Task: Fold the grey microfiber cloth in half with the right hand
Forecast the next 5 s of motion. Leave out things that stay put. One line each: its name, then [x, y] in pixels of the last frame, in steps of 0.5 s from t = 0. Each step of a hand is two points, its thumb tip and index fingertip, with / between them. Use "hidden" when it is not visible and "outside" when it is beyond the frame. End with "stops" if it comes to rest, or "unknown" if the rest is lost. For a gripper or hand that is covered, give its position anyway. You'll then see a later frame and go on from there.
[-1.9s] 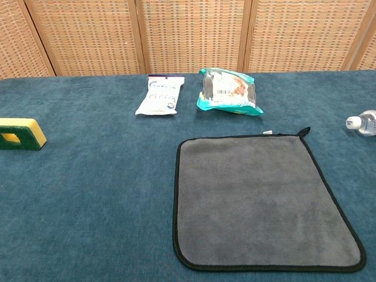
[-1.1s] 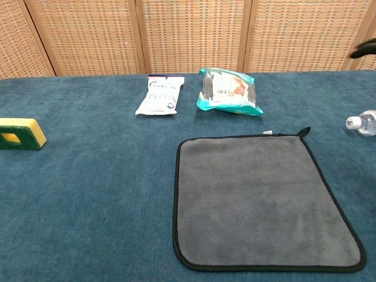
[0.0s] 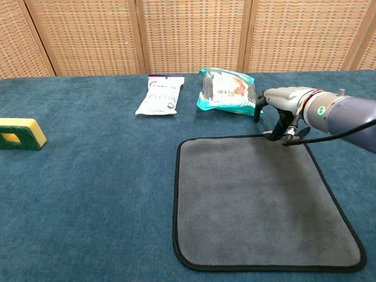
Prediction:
grey and green microfiber cloth: [261, 204] [261, 204] [261, 204] [261, 204] [261, 203] [261, 202] [262, 206] [262, 212] [262, 219] [263, 223] [265, 225]
five-fingered robot hand: [266, 136]/[256, 121] [264, 144]/[256, 135] [262, 145]/[255, 136] [263, 147]/[258, 135] [263, 145]/[260, 133] [261, 142]/[258, 130] [272, 152]/[268, 139] [285, 173]/[280, 160] [291, 201]/[285, 185] [296, 224]/[289, 209] [301, 240]/[292, 223]

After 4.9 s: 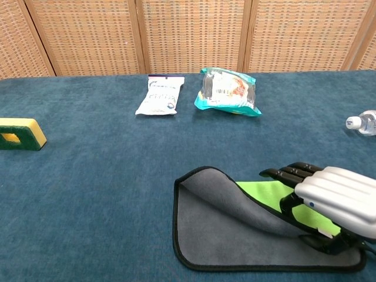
five-fingered robot hand: [300, 237]/[292, 220] [303, 251]/[294, 233] [314, 264]/[288, 235] [313, 254]/[269, 210] [293, 223]/[235, 166] [250, 213]/[213, 176] [223, 205]/[206, 183] [222, 208]/[217, 191] [211, 236]/[210, 223] [199, 257]/[179, 220] [201, 261]/[150, 189]

